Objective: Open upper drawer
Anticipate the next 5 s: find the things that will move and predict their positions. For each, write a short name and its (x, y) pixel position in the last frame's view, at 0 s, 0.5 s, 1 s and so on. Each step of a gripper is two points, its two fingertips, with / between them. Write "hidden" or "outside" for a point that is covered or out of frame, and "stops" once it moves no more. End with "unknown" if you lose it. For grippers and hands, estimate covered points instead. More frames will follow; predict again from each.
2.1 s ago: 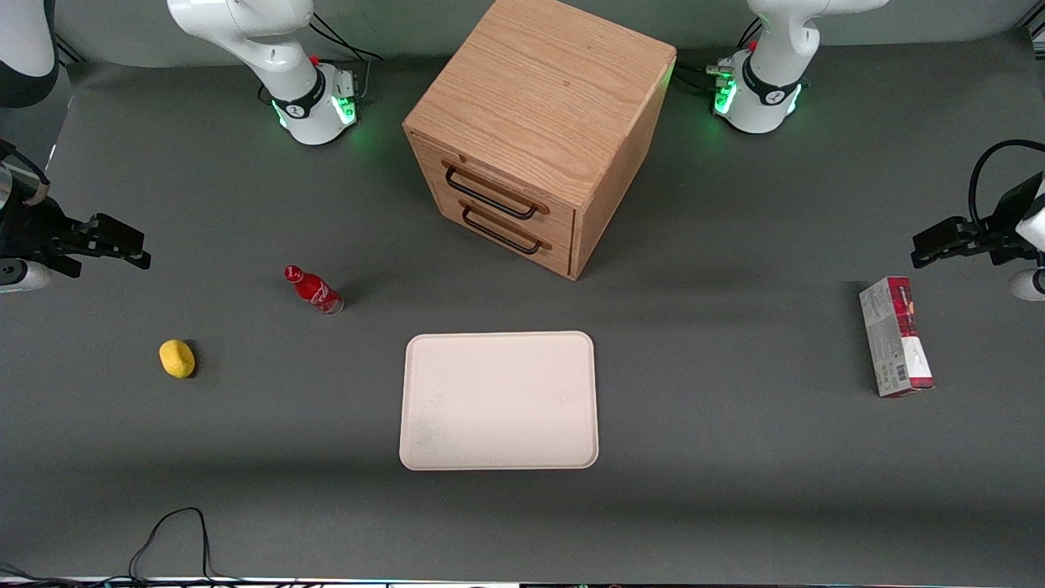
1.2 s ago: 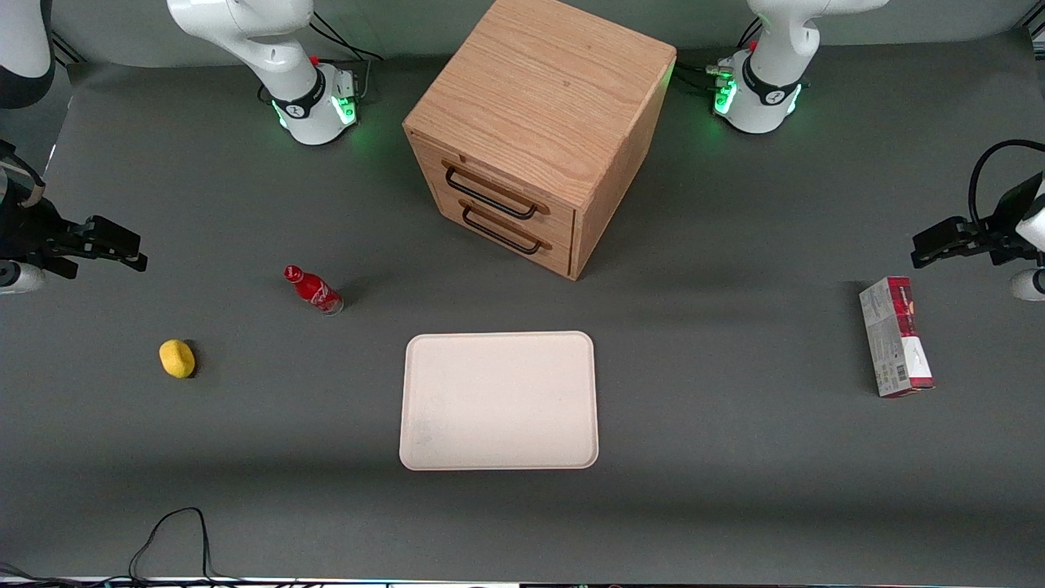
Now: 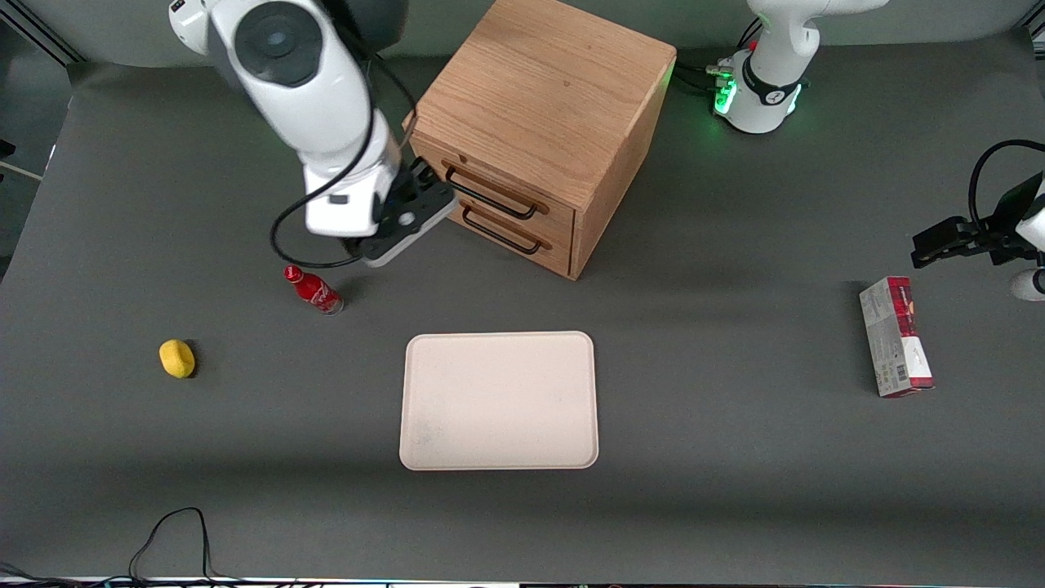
upper wooden drawer with black handle: (529, 144) (529, 144) (529, 144) (529, 144) (529, 144) (529, 144) (529, 144) (525, 150) (516, 164) (507, 177) (496, 195)
gripper: (378, 253)/(427, 215) (441, 218)/(478, 173) (452, 209)/(484, 160) (453, 216)/(483, 168) (457, 232)/(485, 187) (466, 234)/(492, 191) (462, 239)/(489, 196) (461, 249)/(488, 207) (456, 259)/(483, 218) (432, 286)/(461, 244) (420, 308)/(450, 265)

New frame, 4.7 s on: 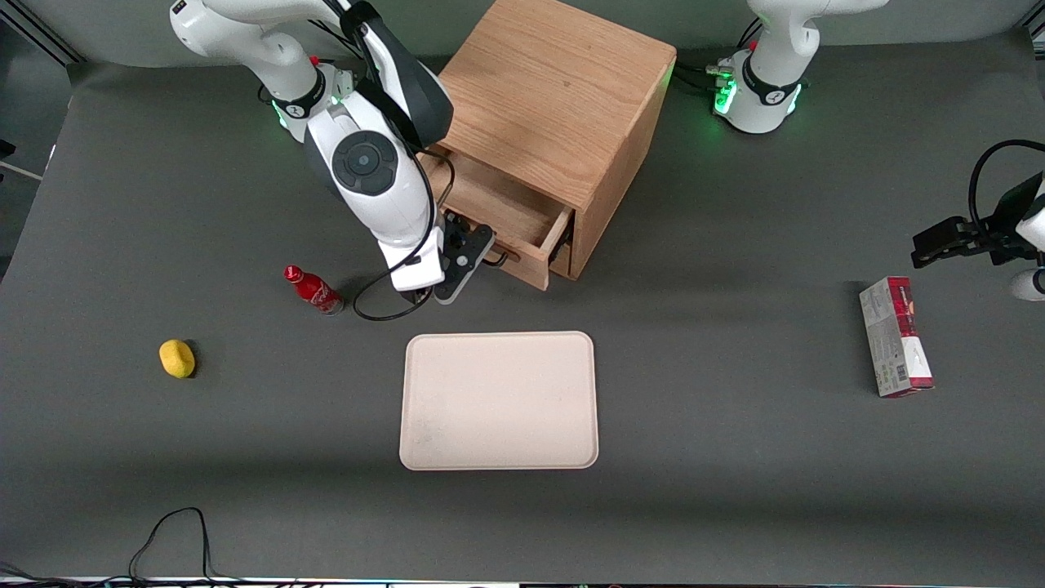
upper wooden drawer with black handle: (505, 181) (492, 201) (480, 219) (472, 231) (464, 242) stops
gripper: (429, 293)/(459, 252) (413, 317)/(443, 273) (400, 336)/(430, 292) (387, 350)/(418, 305) (372, 364)/(404, 320) (372, 364)/(404, 319) (345, 350)/(383, 301) (242, 313)/(303, 279) (146, 296)/(213, 286) (91, 277)/(152, 275) (89, 273)/(151, 271)

